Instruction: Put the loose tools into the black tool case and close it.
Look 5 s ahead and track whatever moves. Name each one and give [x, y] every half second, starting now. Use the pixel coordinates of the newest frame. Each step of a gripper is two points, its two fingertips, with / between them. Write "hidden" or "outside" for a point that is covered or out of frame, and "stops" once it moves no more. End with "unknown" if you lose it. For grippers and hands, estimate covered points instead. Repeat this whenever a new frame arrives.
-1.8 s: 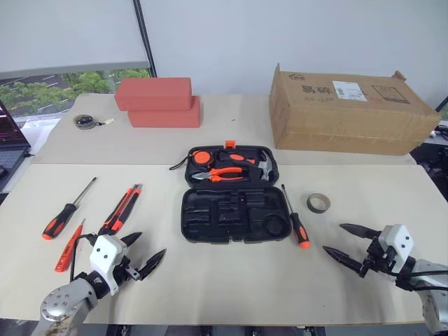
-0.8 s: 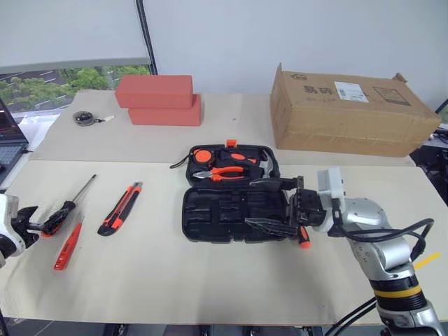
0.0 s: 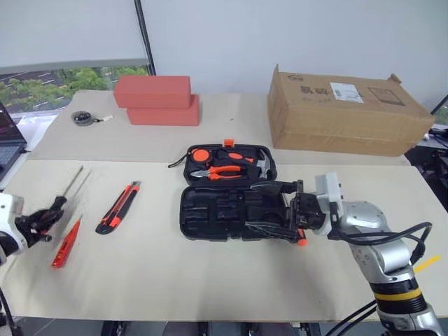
black and orange screwdriver: [59, 204] [137, 137] [206, 182] [218, 189] [221, 191] [219, 190] [218, 189] [219, 189] [225, 190] stops
orange voltage tester pen: [67, 244] [71, 241] hidden [68, 242] [68, 242] [69, 241] [71, 240] [73, 238] [81, 236] [86, 235] [87, 234]
orange and black utility knife: [118, 208] [120, 206] [115, 207] hidden hidden hidden hidden [123, 204] [130, 204] [133, 204] [134, 204]
left gripper: [59, 209]/[64, 211] [132, 142]/[137, 150] [205, 180]/[206, 185] [216, 186]/[216, 193] [220, 188]/[220, 194] [216, 162]/[221, 172] [213, 146]/[221, 157] [219, 180]/[222, 185] [230, 186]/[232, 190] stops
right gripper: [250, 186]/[244, 224] [278, 182]/[267, 212] [301, 187]/[283, 213] [304, 186]/[285, 213] [303, 185]/[284, 211] [301, 186]/[282, 213] [299, 188]/[280, 214] [299, 190]/[280, 215] [300, 193]/[281, 218] [300, 196]/[281, 221] [303, 196]/[283, 219]

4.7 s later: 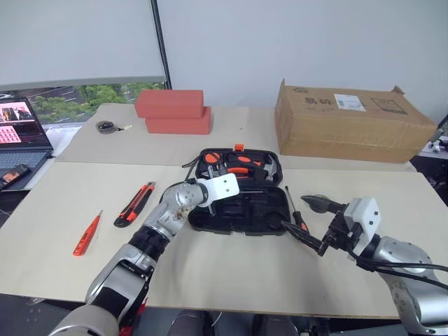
black and orange screwdriver: [227, 191] [227, 191] [227, 190] [228, 190] [227, 190] [225, 190] [221, 186] [219, 186] stops
black and orange screwdriver: [298, 218] [298, 217] [300, 218] [301, 219] [300, 218] [302, 213] [276, 176] [258, 188] [245, 190] stops
orange voltage tester pen: [87, 234] [87, 234] [82, 235] hidden hidden [74, 238] hidden hidden hidden hidden hidden
orange and black utility knife: [134, 204] [134, 204] [130, 203] [129, 203] hidden hidden [120, 206] hidden hidden hidden hidden
roll of black tape: [319, 204] [319, 203] [322, 203] [325, 204] [324, 204] [321, 203] [316, 200] [313, 199] [310, 197] stops
black tool case: [239, 192] [239, 191] [239, 190] [240, 190] [239, 190] [237, 190] [234, 185] [232, 185] [230, 184] stops
left gripper: [234, 188]/[235, 192] [230, 187]/[232, 191] [218, 185]/[221, 189] [201, 194]/[202, 197] [199, 200]/[196, 223] [197, 202]/[192, 241] [178, 188]/[189, 217] [171, 192]/[186, 220] [168, 195]/[185, 222] stops
right gripper: [300, 197]/[281, 222] [305, 194]/[285, 217] [316, 199]/[295, 218] [318, 216]/[298, 232] [315, 221]/[301, 231] [314, 221]/[306, 226] [293, 179]/[286, 187] [275, 182]/[271, 194] [261, 177]/[261, 196] [254, 160]/[250, 185] [244, 173]/[242, 181]

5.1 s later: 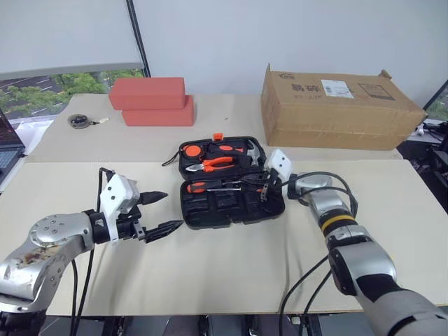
orange voltage tester pen: hidden hidden hidden hidden hidden [71, 239] [69, 240] [71, 239] [60, 227] [44, 213] [107, 151]
roll of black tape: [307, 197] [307, 197] [307, 196] [308, 196] [312, 197] [315, 199] hidden hidden hidden hidden [317, 200]
left gripper: [168, 195]/[184, 221] [168, 193]/[184, 221] [172, 195]/[187, 222] [174, 191]/[190, 218] [174, 187]/[190, 214] [104, 183]/[136, 192] [55, 227]/[89, 232] [57, 243]/[89, 246] [52, 231]/[74, 232] [46, 218]/[53, 217] [102, 155]/[111, 159]
right gripper: [242, 177]/[241, 181] [240, 181]/[239, 185] [271, 165]/[271, 168] [281, 173]/[278, 181] [296, 182]/[287, 198] [269, 177]/[265, 202] [256, 177]/[255, 204] [246, 177]/[247, 207] [247, 178]/[248, 212] [248, 177]/[249, 214] [269, 172]/[267, 206]

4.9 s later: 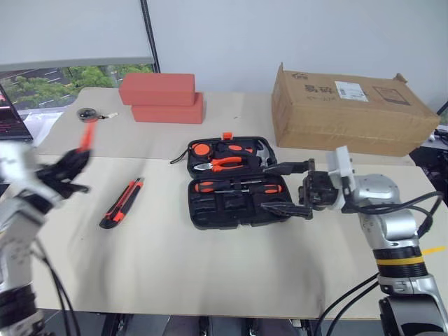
orange voltage tester pen: [85, 142] [197, 185] [210, 193] [214, 196] stops
orange and black utility knife: [122, 204] [117, 207] hidden hidden hidden [118, 204] [119, 204] [118, 205] [118, 206] [121, 204] [131, 205]
left gripper: [81, 149]/[90, 151] [189, 180]/[192, 191] [204, 190]/[205, 198] [209, 192]/[210, 201] [212, 178]/[213, 197] [219, 185]/[220, 192] [224, 193]/[225, 197] [218, 187]/[219, 191] [132, 167]/[156, 183] [111, 193]/[135, 202] [127, 206]/[139, 211]
right gripper: [262, 170]/[260, 205] [300, 178]/[291, 209] [301, 177]/[290, 208] [297, 172]/[286, 205] [296, 172]/[285, 204] [292, 173]/[282, 205] [291, 173]/[281, 205] [293, 176]/[283, 207] [283, 172]/[273, 204] [270, 176]/[268, 210] [270, 177]/[267, 211]

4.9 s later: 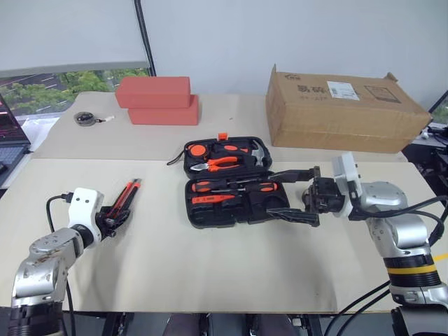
orange and black utility knife: [121, 204] [171, 207] [221, 209] [225, 211] [226, 211] [227, 212] [226, 213] [227, 213] [226, 209] [226, 208] [228, 212]
left gripper: [118, 207]/[130, 210] [165, 206]/[173, 216] [212, 206]/[215, 221] [216, 205]/[217, 221] [222, 195]/[223, 212] [233, 190]/[234, 201] [237, 202]/[238, 206] [239, 205]/[239, 209] [237, 203]/[238, 207] [239, 200]/[239, 203] [229, 188]/[231, 194]
right gripper: [268, 177]/[266, 211] [275, 178]/[272, 211] [283, 179]/[277, 212] [287, 178]/[281, 211] [287, 178]/[280, 211] [286, 178]/[279, 211] [287, 178]/[279, 210] [287, 178]/[279, 211] [287, 178]/[279, 211] [287, 179]/[278, 211] [291, 183]/[282, 213]

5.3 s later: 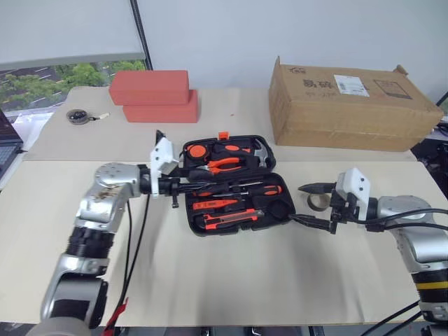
black and orange screwdriver: [225, 189] [224, 184] [224, 184] [224, 184] [224, 184] [224, 184] [222, 184] [220, 184] [218, 184] [214, 185] [211, 185]
black and orange screwdriver: [252, 192] [251, 188] [251, 188] [251, 188] [251, 188] [250, 188] [249, 188] [247, 188] [245, 187] [241, 187] [237, 187]
orange voltage tester pen: [216, 204] [217, 199] [217, 199] [217, 199] [217, 199] [217, 199] [215, 199] [214, 199] [212, 199] [208, 200] [204, 200]
orange and black utility knife: [230, 219] [229, 213] [229, 213] [229, 213] [229, 213] [229, 213] [227, 213] [226, 213] [224, 213] [221, 213] [218, 213]
roll of black tape: [318, 201] [316, 197] [315, 197] [303, 195] [272, 197] [276, 202] [275, 203] [274, 203] [272, 203] [269, 202] [265, 202]
black tool case: [235, 186] [235, 183] [235, 183] [235, 183] [235, 183] [235, 183] [233, 183] [232, 183] [230, 183] [226, 183] [222, 183]
left gripper: [214, 174]/[216, 184] [198, 185]/[201, 222] [197, 189]/[200, 227] [193, 189]/[198, 226] [184, 183]/[192, 217] [184, 184]/[194, 216] [181, 180]/[192, 210] [179, 175]/[191, 204] [171, 166]/[181, 181] [175, 159]/[178, 162] [175, 160]/[178, 165]
right gripper: [298, 188]/[288, 216] [315, 194]/[305, 218] [311, 194]/[303, 208] [300, 196]/[297, 201] [270, 199]/[267, 206] [270, 201]/[268, 211] [266, 187]/[265, 193] [263, 172]/[262, 176] [263, 157]/[262, 161] [257, 154]/[257, 157] [259, 155]/[260, 158]

